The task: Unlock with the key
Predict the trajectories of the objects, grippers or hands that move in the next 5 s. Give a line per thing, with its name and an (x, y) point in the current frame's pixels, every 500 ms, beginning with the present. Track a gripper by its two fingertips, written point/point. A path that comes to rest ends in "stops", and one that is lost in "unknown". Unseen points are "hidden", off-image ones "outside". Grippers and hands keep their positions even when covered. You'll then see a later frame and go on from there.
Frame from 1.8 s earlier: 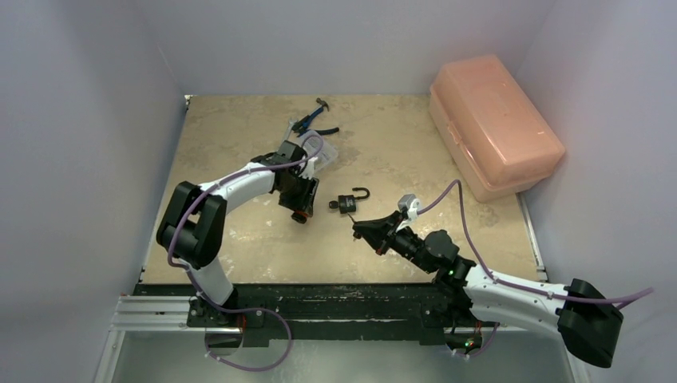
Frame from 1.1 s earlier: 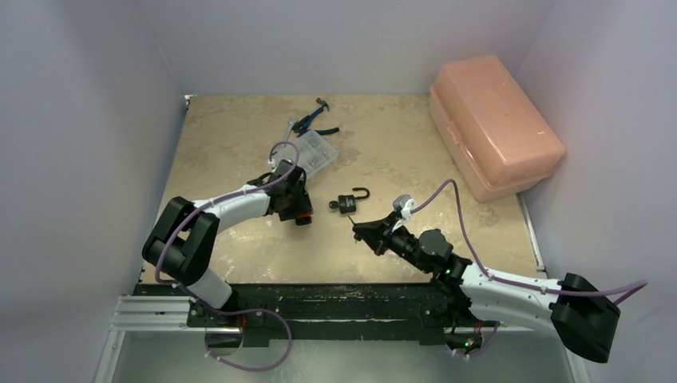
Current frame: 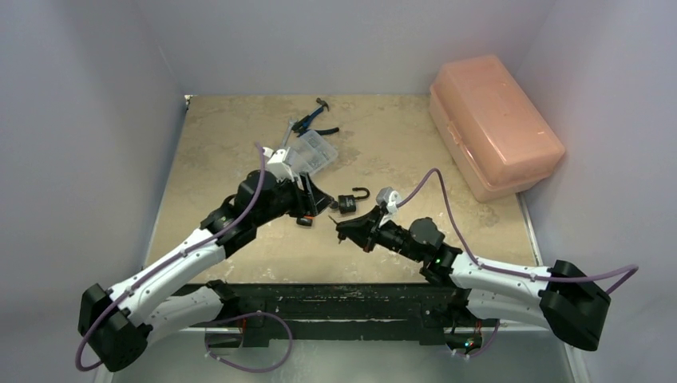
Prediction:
black-headed keys on a ring: (338, 229) (335, 223) (333, 221) (332, 221) (327, 217) (321, 217) (319, 218) (318, 218) (317, 218) (318, 220) (315, 234)
robot's left gripper: (318, 198)/(333, 199) (319, 199)/(330, 206) (326, 203)/(330, 207) (329, 203)/(329, 204) (324, 199)/(325, 199) (313, 203)/(314, 202) (310, 204)/(312, 203) (310, 203)/(312, 203) (310, 203)/(311, 203) (308, 203)/(312, 202) (301, 199)/(314, 195)
robot's right gripper: (338, 225)/(338, 224) (333, 219)/(333, 219) (331, 218)/(331, 218) (331, 218)/(331, 217) (333, 220)/(336, 207) (325, 226)/(338, 205) (315, 228)/(328, 209) (311, 221)/(320, 209) (313, 219)/(318, 211) (313, 218)/(317, 212) (313, 218)/(313, 218)

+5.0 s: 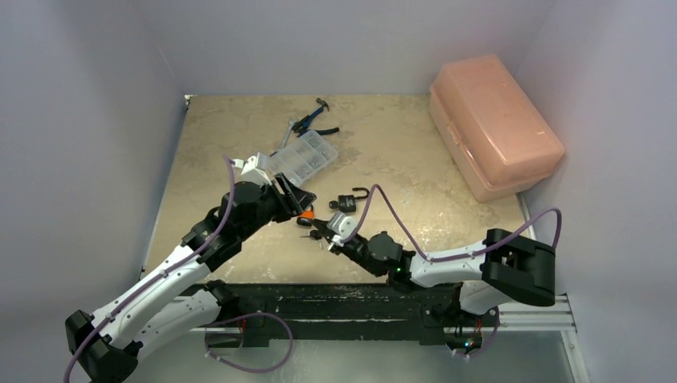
black-headed keys on a ring: (314, 235) hidden (314, 236) (314, 236) (314, 234) (316, 235) (319, 233) (320, 213) (326, 208) stops
robot's left gripper: (300, 199)/(314, 195) (268, 193)/(286, 193) (263, 193)/(282, 197) (262, 193)/(281, 196) (259, 192)/(279, 195) (258, 192)/(279, 195) (269, 192)/(286, 200) (304, 199)/(314, 205) (314, 195)/(323, 200) stops
robot's right gripper: (313, 220)/(313, 220) (303, 250)/(309, 226) (309, 228)/(313, 209) (314, 240)/(317, 224) (314, 232)/(315, 226) (316, 235)/(318, 228) (312, 232)/(314, 224) (318, 209)/(323, 202) (325, 202)/(330, 195) stops

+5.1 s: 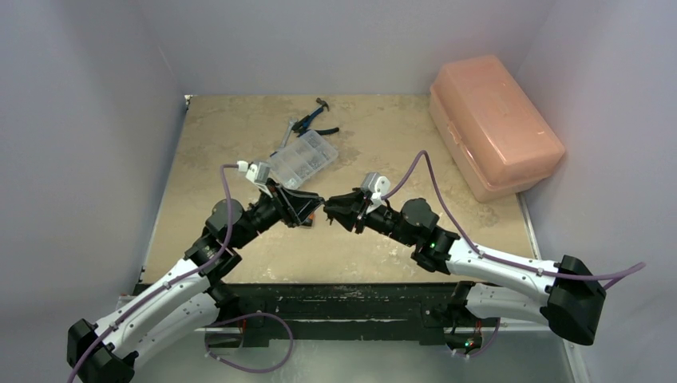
black-headed keys on a ring: (329, 208) (331, 207) (332, 209) (328, 215) (329, 217) (330, 216) (330, 217) (337, 206) (348, 208) (360, 214) (364, 213)
robot's left gripper: (317, 194)/(323, 197) (321, 194)/(323, 195) (322, 196)/(323, 197) (317, 197)/(318, 199) (319, 201)/(319, 203) (320, 200)/(320, 202) (317, 195)/(321, 203) (290, 185)/(315, 195) (286, 200)/(314, 203) (289, 212)/(317, 216) (293, 213)/(316, 218)
robot's right gripper: (325, 206)/(330, 198) (319, 220)/(334, 191) (333, 211)/(343, 180) (333, 218)/(329, 203) (330, 217)/(328, 209) (328, 214)/(326, 210) (326, 212)/(326, 211) (337, 201)/(337, 200) (351, 202)/(351, 201) (359, 206)/(360, 205) (363, 205)/(363, 205)

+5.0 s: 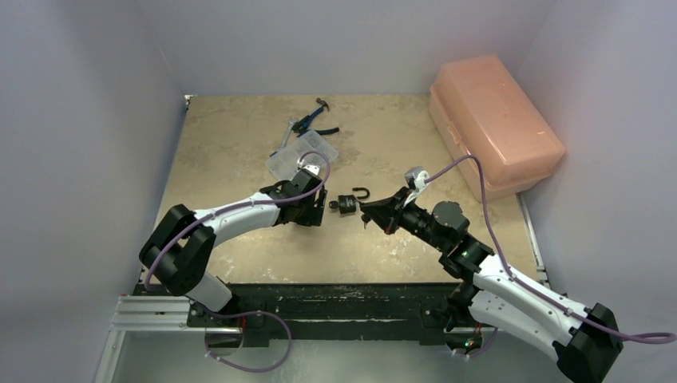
orange and black padlock: hidden (306, 215) (307, 215) (307, 215) hidden (318, 195) (322, 190) (320, 188) (309, 197) (297, 206) (299, 207)
black-headed keys on a ring: (364, 213) (366, 210) (366, 210) (367, 210) (367, 209) (367, 209) (369, 205) (364, 207) (348, 216) (338, 222) (329, 226)
robot's left gripper: (293, 213)/(316, 218) (297, 214)/(317, 218) (299, 213)/(315, 216) (301, 212)/(313, 215) (307, 201)/(321, 202) (308, 195)/(320, 195) (322, 185)/(331, 181) (322, 188)/(325, 180) (307, 192)/(307, 182) (297, 211)/(294, 201) (303, 207)/(298, 198)
robot's right gripper: (363, 205)/(363, 205) (364, 204)/(365, 203) (365, 203)/(366, 202) (367, 202)/(367, 202) (366, 204)/(367, 203) (366, 202)/(366, 202) (370, 198)/(370, 197) (368, 199)/(369, 199) (347, 205)/(348, 205) (338, 211)/(338, 210) (325, 222)/(326, 221)

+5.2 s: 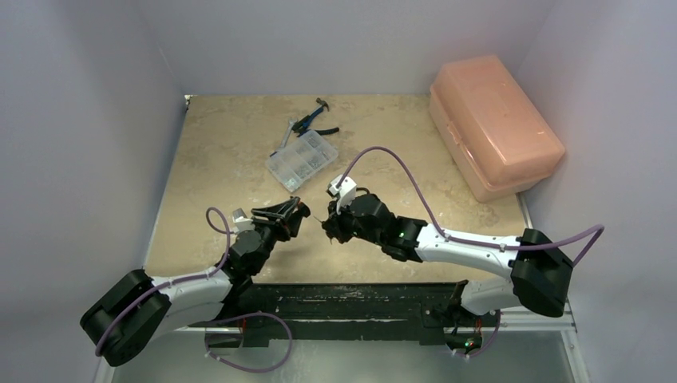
black-headed keys on a ring: (326, 227) (324, 226) (320, 224) (318, 224) (314, 224) (311, 225) stops
robot's right gripper: (324, 223)/(325, 223) (320, 222)/(321, 221) (316, 221)/(317, 220) (315, 220)/(316, 219) (310, 220)/(311, 219) (307, 222)/(308, 222) stops

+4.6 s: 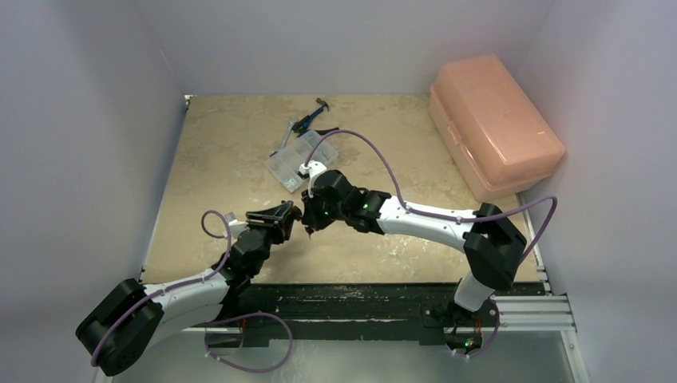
orange and black padlock: (291, 211) (291, 211) (291, 212) (291, 211) (290, 209) (289, 204) (289, 200) (290, 195) (297, 185) (297, 171) (295, 162)
black-headed keys on a ring: (308, 224) (307, 224) (307, 224) (307, 223) (306, 221) (305, 217) (305, 213) (306, 210) (312, 202) (312, 192) (311, 185)
robot's left gripper: (294, 212)/(291, 202) (294, 213)/(292, 203) (294, 213)/(292, 203) (295, 213)/(292, 203) (294, 211)/(292, 201) (293, 206)/(290, 197) (293, 203)/(290, 193) (294, 199)/(291, 189) (302, 187)/(302, 179) (302, 171)/(301, 165) (303, 159)/(302, 158)
robot's right gripper: (304, 220)/(305, 220) (305, 218)/(305, 218) (304, 218)/(305, 218) (305, 217)/(305, 217) (304, 214)/(304, 214) (303, 209)/(303, 209) (303, 205)/(304, 205) (304, 202)/(305, 201) (312, 194)/(312, 193) (311, 181)/(311, 181) (310, 175)/(310, 175)

